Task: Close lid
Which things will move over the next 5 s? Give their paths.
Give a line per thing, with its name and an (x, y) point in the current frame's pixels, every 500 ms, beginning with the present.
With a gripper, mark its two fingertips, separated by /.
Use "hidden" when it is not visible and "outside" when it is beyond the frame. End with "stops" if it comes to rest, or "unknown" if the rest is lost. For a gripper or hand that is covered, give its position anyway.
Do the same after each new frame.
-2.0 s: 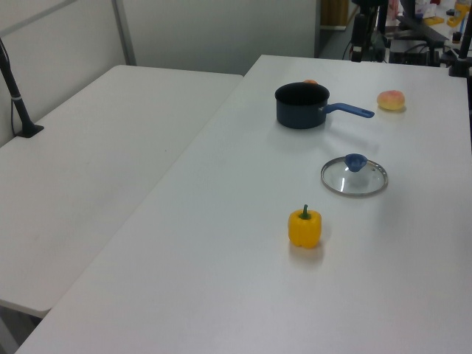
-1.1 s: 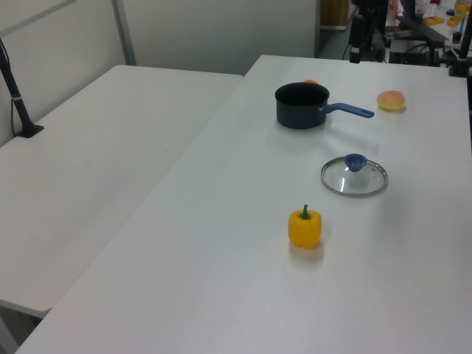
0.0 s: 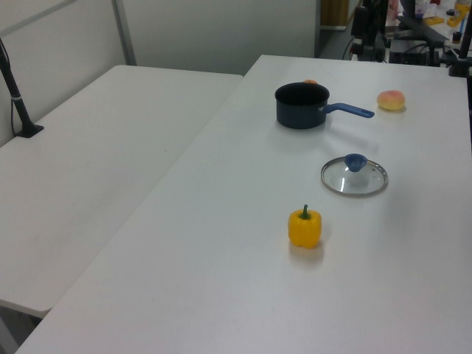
gripper: (370, 43)/(358, 54) (369, 31)/(351, 39) (354, 48)/(335, 58) (347, 61)/(328, 72) (354, 72)/(336, 83) (363, 120)/(351, 135) (373, 147)/(363, 165) (361, 154)/(351, 171) (359, 158)/(351, 171) stops

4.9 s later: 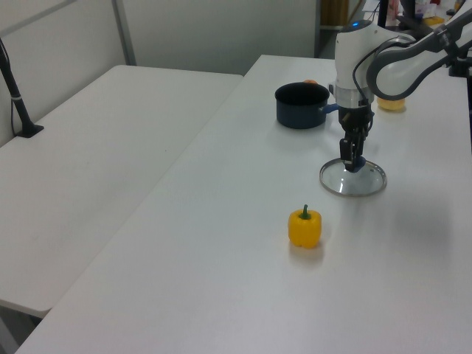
glass lid with blue knob: (353, 177) (353, 176) (354, 173) (356, 161) (354, 133) (354, 90) (352, 68) (340, 66) (327, 78) (314, 79) (305, 76)
gripper: (358, 157)/(350, 170) (359, 154)/(350, 169) (358, 157)/(351, 169) (361, 150)/(354, 162) (359, 113)/(351, 125) (359, 70)/(349, 80) (363, 47)/(350, 55) (349, 48)/(335, 55) (338, 64)/(323, 72) (324, 66)/(307, 72) (316, 65)/(300, 69)

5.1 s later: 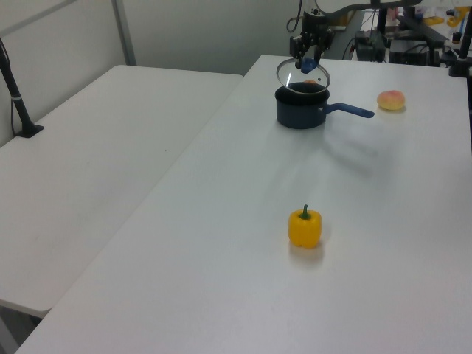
glass lid with blue knob: (303, 75) (303, 79) (304, 85) (305, 88) (305, 92) stops
gripper: (316, 64)/(299, 69) (315, 68)/(299, 73) (315, 74)/(299, 79) (316, 75)/(300, 80) (315, 79)/(299, 84) (317, 79)/(295, 86) (321, 63)/(297, 69) (360, 31)/(335, 38) (403, 19)/(377, 26) (386, 31)/(374, 42) (358, 47)/(350, 59)

